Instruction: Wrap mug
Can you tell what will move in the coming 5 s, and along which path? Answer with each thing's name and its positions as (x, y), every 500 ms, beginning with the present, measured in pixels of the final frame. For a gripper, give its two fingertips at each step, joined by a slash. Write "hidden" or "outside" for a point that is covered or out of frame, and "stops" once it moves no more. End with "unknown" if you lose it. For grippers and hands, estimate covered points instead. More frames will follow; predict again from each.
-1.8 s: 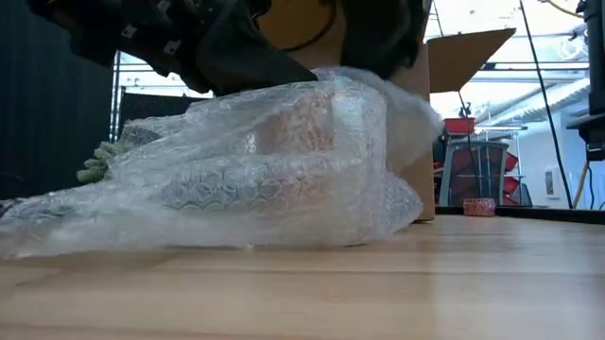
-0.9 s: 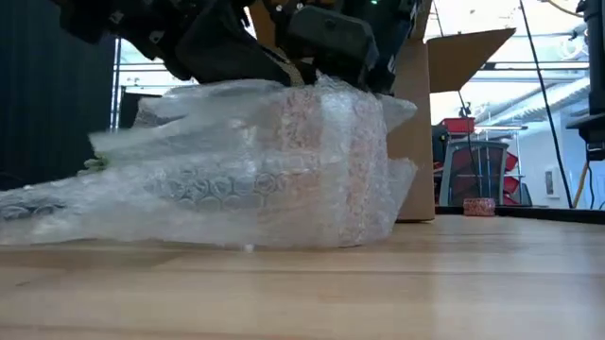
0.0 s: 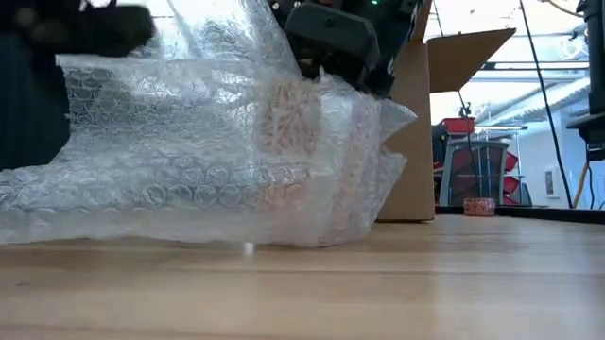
clear bubble wrap sheet: (213, 146) (200, 118) (246, 115) (273, 114) (282, 115) (286, 120) (291, 129) (295, 137) stops
left gripper: (154, 26)/(147, 36) (199, 45)/(189, 52) (249, 60)/(240, 65) (271, 74)/(263, 78) (273, 82)/(266, 85) (277, 85)/(270, 89) (283, 87)/(275, 92) (288, 90)/(281, 94) stops
right gripper: (326, 126)/(317, 121) (324, 126)/(315, 121) (322, 125)/(313, 120) (330, 108)/(320, 104) (325, 80)/(315, 76) (319, 75)/(309, 71) (321, 87)/(311, 83) (322, 99)/(313, 94) (354, 32)/(350, 21) (463, 128)/(452, 111) (409, 123)/(397, 95)

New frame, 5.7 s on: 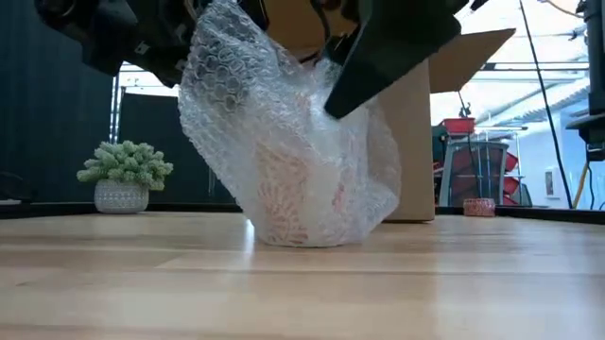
red patterned mug: (309, 165) (311, 165) (318, 166) (325, 167) (332, 168) stops
clear bubble wrap sheet: (285, 135) (297, 145) (307, 149) (317, 152) (327, 155) (330, 159) (333, 158) (334, 155) (334, 159) (335, 154) (335, 150)
left gripper: (289, 92)/(282, 96) (297, 40)/(286, 46) (300, 47)/(290, 53) (302, 69)/(293, 73) (304, 90)/(296, 94) (304, 95)/(297, 99) stops
right gripper: (333, 115)/(320, 71) (320, 131)/(311, 83) (315, 122)/(306, 84) (312, 107)/(301, 82) (309, 93)/(297, 81) (339, 107)/(323, 91) (340, 105)/(327, 93) (337, 93)/(327, 86) (342, 125)/(333, 117) (353, 113)/(343, 106) (363, 101)/(353, 95)

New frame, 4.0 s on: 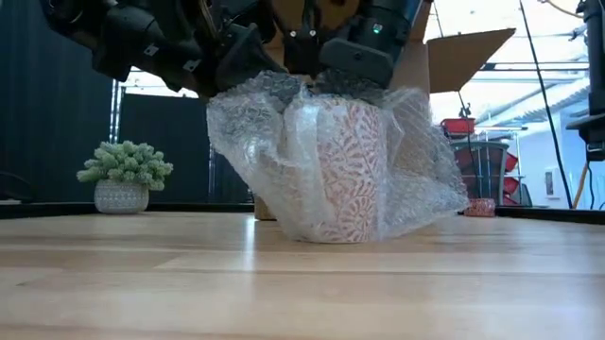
clear bubble wrap sheet: (334, 159) (335, 154) (335, 150) (335, 161) (337, 152) (338, 145) (335, 145) (334, 144) (334, 151) (328, 155) (322, 154)
left gripper: (307, 97)/(300, 101) (306, 97)/(299, 101) (306, 97)/(298, 101) (309, 98)/(302, 102) (307, 98)/(300, 102) (307, 98)/(300, 102) (307, 98)/(300, 102) (307, 98)/(300, 102) (307, 98)/(300, 102) (314, 48)/(302, 55) (284, 77)/(274, 82)
right gripper: (342, 125)/(333, 117) (353, 113)/(343, 106) (363, 101)/(353, 95) (343, 130)/(334, 123) (345, 102)/(332, 94) (434, 85)/(428, 74) (462, 188)/(449, 174) (440, 153)/(433, 142) (385, 117)/(378, 107) (352, 124)/(343, 116) (347, 128)/(338, 121)

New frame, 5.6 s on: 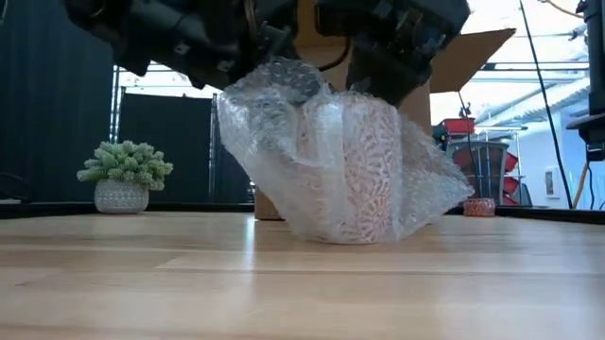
red patterned mug: (345, 167) (346, 167) (347, 167) (350, 167) (354, 167) (382, 174) (431, 185) (452, 188) (462, 185) (430, 156) (438, 157)
clear bubble wrap sheet: (336, 156) (335, 156) (335, 156) (337, 155) (340, 155) (359, 166) (396, 184) (418, 185) (431, 177) (411, 132) (427, 131)
left gripper: (320, 102)/(311, 106) (319, 102)/(310, 106) (319, 102)/(311, 106) (321, 101)/(312, 105) (322, 100)/(314, 104) (321, 129)/(311, 134) (328, 169)/(317, 176) (351, 161)/(341, 166) (374, 142)/(366, 146) (402, 80)/(392, 85) (417, 76)/(407, 81)
right gripper: (358, 128)/(349, 121) (369, 91)/(362, 86) (377, 124)/(351, 90) (368, 119)/(342, 74) (357, 90)/(344, 63) (355, 116)/(343, 105) (391, 142)/(379, 131) (475, 130)/(464, 121) (541, 143)/(528, 135) (537, 251)/(507, 242) (529, 221)/(503, 206)

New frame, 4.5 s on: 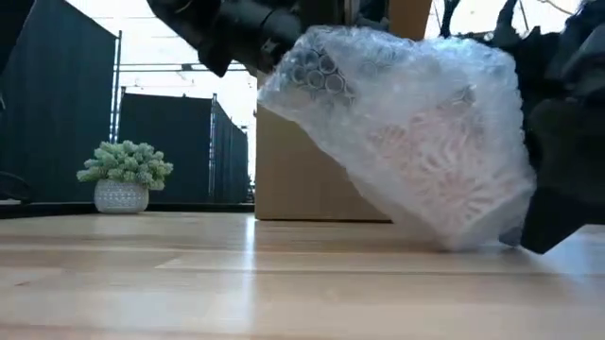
red patterned mug: (430, 156) (438, 157) (446, 157) (452, 158) (448, 158) (436, 159) (433, 138) (444, 47) hidden hidden hidden
clear bubble wrap sheet: (411, 132) (427, 131) (444, 129) (456, 127) (454, 127) (461, 122) (459, 100) (463, 24) hidden hidden hidden
left gripper: (402, 80)/(392, 85) (417, 76)/(407, 81) (432, 72)/(423, 77) (444, 68)/(434, 74) (443, 73)/(434, 79) (446, 87)/(436, 92) (444, 85)/(435, 91) outside outside outside outside
right gripper: (537, 251)/(507, 242) (529, 221)/(503, 206) (521, 190)/(499, 170) (522, 161)/(503, 138) (541, 148)/(522, 128) (509, 170)/(490, 150) (506, 136)/(487, 120) (527, 28)/(506, 14) outside outside (406, 33)/(397, 26)

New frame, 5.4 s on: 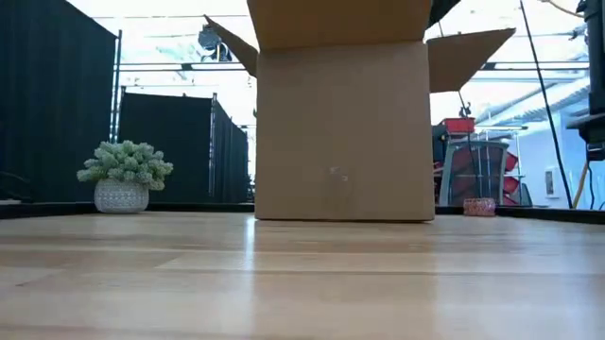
left gripper: outside outside outside outside outside (201, 21)/(190, 28) (198, 74)/(190, 77) (198, 99)/(190, 100) (187, 99)/(179, 102) (171, 96)/(164, 100) (158, 92)/(150, 96)
right gripper: (408, 45)/(399, 38) (416, 55)/(405, 45) (416, 28)/(406, 21) outside outside (461, 19)/(467, 22) (462, 56)/(468, 59) (458, 61)/(465, 65) (463, 79)/(469, 83) (466, 89)/(473, 93) (468, 88)/(475, 92)

